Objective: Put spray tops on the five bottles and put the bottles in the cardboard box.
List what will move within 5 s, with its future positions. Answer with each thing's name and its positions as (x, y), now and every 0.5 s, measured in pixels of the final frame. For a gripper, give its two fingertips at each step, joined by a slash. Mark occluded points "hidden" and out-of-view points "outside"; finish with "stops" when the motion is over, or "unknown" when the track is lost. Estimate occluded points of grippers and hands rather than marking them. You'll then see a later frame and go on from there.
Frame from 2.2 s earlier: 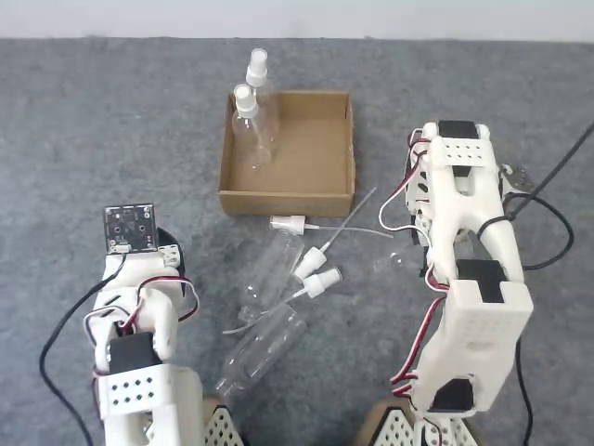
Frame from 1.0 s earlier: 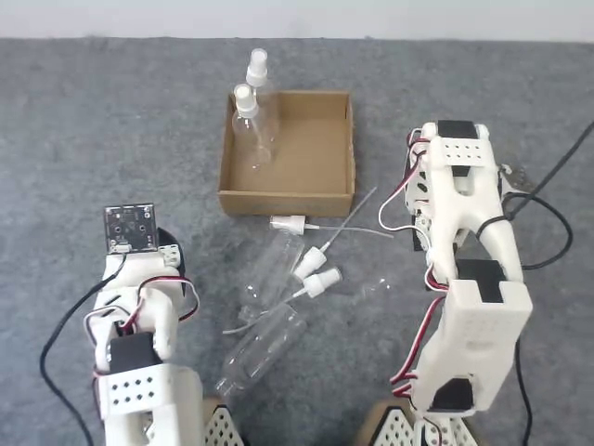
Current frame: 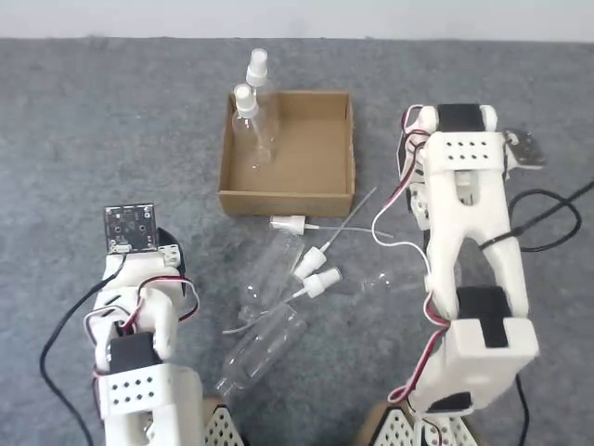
clear plastic bottle: (410, 278) (410, 278) (410, 278) (410, 278) (410, 278) (410, 278) (410, 278) (410, 279) (411, 281) (417, 284) (424, 287)
right gripper: (438, 219)/(455, 251) (432, 220)/(468, 244) (423, 249)/(466, 254) (411, 276)/(452, 255) (404, 291)/(428, 252) (407, 300)/(416, 256) (411, 301)/(416, 258) (413, 300)/(416, 261) (410, 299)/(422, 265) (407, 294)/(432, 269) (406, 285)/(441, 274)

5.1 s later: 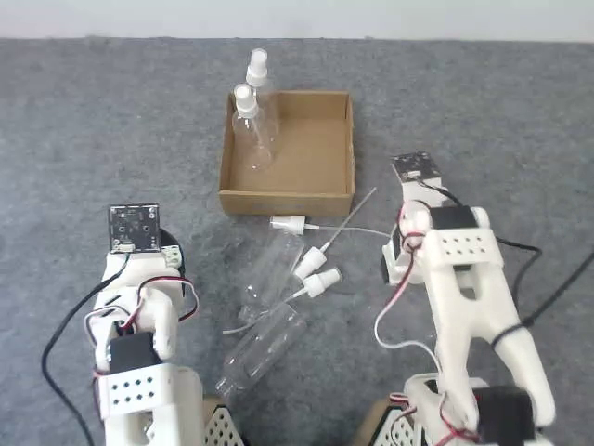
clear plastic bottle: (426, 288) (441, 293) (455, 288) (468, 282) stops
left gripper: (150, 229)/(160, 229) (161, 237)/(170, 237) (200, 255)/(209, 258) (232, 268)/(243, 275) (254, 270)/(268, 281) (277, 272)/(294, 288) (296, 274)/(315, 294) (301, 276)/(317, 295) (305, 277)/(318, 293) (305, 270)/(317, 284) (301, 254)/(315, 267)
right gripper: (406, 283)/(443, 275) (417, 279)/(456, 274) (434, 272)/(473, 271) (449, 266)/(488, 269) (451, 265)/(489, 269) stops

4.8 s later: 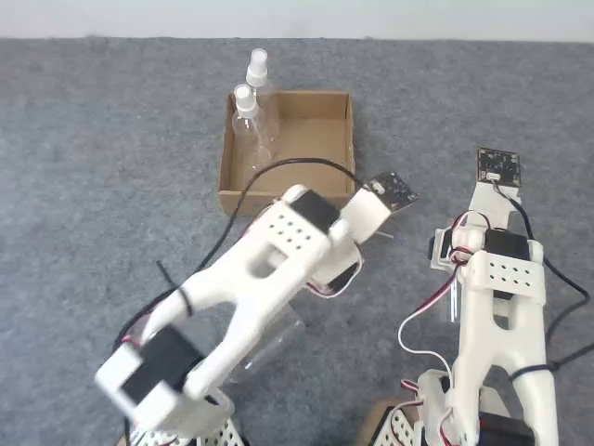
clear plastic bottle: (472, 282) (472, 282) (472, 282) (468, 282) (454, 276) (435, 244) (403, 208) (386, 187) (389, 195) (370, 215) (359, 224)
white spray top with tube: hidden hidden hidden hidden (230, 222) (206, 217) (206, 217) (206, 217) (206, 216) (206, 210) (194, 194)
left gripper: (303, 262)/(316, 276) (296, 242)/(313, 254) (288, 223)/(309, 233) (261, 203)/(284, 208) (228, 199)/(254, 204) (201, 196)/(228, 201) (201, 196)/(228, 201) (201, 196)/(228, 201) (201, 195)/(228, 199) (199, 190)/(227, 193) (182, 177)/(214, 176)
right gripper: (454, 265)/(493, 269) (454, 265)/(493, 269) (454, 265)/(493, 269) (448, 264)/(487, 267) (432, 259)/(472, 259) (411, 230)/(455, 226) (373, 196)/(421, 189) (353, 177)/(406, 168) (357, 184)/(411, 174) (337, 204)/(388, 190) (327, 213)/(373, 194)

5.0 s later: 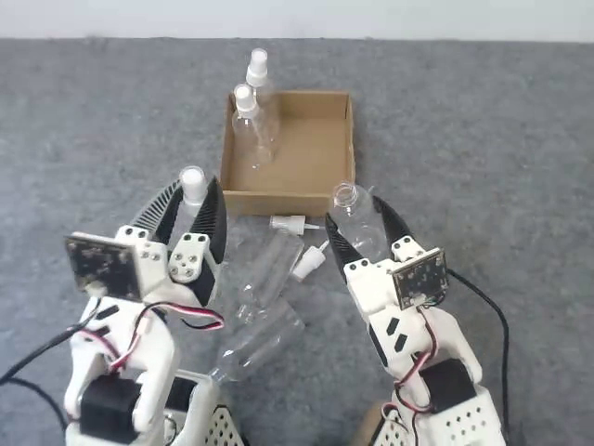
clear plastic bottle: (359, 224) (351, 229) (329, 238) (310, 246) (303, 249) (298, 254) (296, 256) (297, 256) (298, 256) (300, 256) (303, 255)
white spray top with tube: (194, 194) (175, 181) (165, 194) (164, 204) (176, 209) (196, 213) (211, 213) (242, 222) (265, 229) (271, 231) (273, 234)
left gripper: (182, 177)/(214, 176) (153, 160)/(193, 156) (133, 176)/(179, 169) (127, 188)/(175, 180) (141, 192)/(189, 185) (165, 193)/(213, 189) (182, 193)/(228, 190) (217, 197)/(258, 202) (245, 202)/(281, 211) (250, 203)/(286, 213) (252, 202)/(289, 214)
right gripper: (327, 213)/(373, 194) (317, 220)/(363, 200) (295, 238)/(336, 211) (277, 253)/(315, 220) (270, 259)/(308, 225) (266, 264)/(304, 229) (265, 266)/(302, 230) (267, 268)/(302, 230) (268, 269)/(303, 230) (269, 266)/(304, 229) (271, 263)/(308, 227)

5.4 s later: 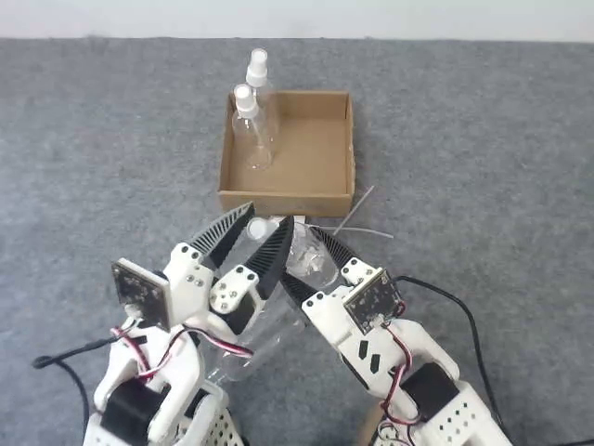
white spray top with tube: (276, 236) (275, 234) (275, 236) (277, 238) (271, 248) stops
left gripper: (252, 202)/(291, 216) (249, 203)/(277, 210) (251, 203)/(265, 207) (268, 209)/(281, 216) (272, 211)/(285, 216) (231, 203)/(262, 209) (212, 195)/(242, 201) (220, 192)/(248, 195) (250, 203)/(277, 211) (219, 198)/(247, 201) (188, 192)/(217, 191)
right gripper: (272, 260)/(310, 226) (272, 259)/(310, 226) (271, 257)/(311, 226) (274, 260)/(312, 227) (268, 272)/(303, 236) (268, 271)/(303, 236) (270, 268)/(309, 235) stops

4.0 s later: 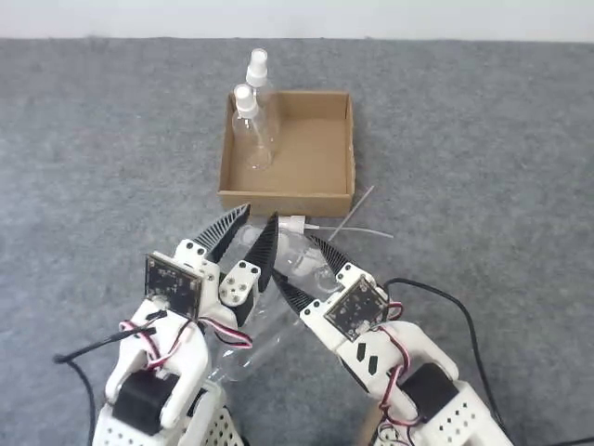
clear plastic bottle: (306, 260) (306, 260) (306, 260) (305, 256) (303, 252) (305, 247) (302, 242) (303, 240) (305, 239) stops
white spray top with tube: (271, 245) (271, 245) (271, 245) (272, 242) (274, 237) (291, 239) (298, 246) (302, 251) (307, 254) (311, 257) (313, 259)
left gripper: (250, 203)/(277, 211) (219, 198)/(247, 201) (188, 192)/(217, 191) (201, 193)/(228, 193) (225, 195)/(251, 198) (247, 201)/(272, 208) (258, 205)/(282, 214) (264, 209)/(288, 217) (268, 213)/(291, 222) (271, 216)/(295, 227) (255, 215)/(278, 223)
right gripper: (271, 267)/(309, 235) (271, 267)/(309, 235) (270, 267)/(309, 234) (269, 263)/(308, 230) (268, 258)/(307, 224) (273, 255)/(311, 222) (275, 256)/(313, 221) (276, 256)/(313, 220) (279, 255)/(316, 220) stops

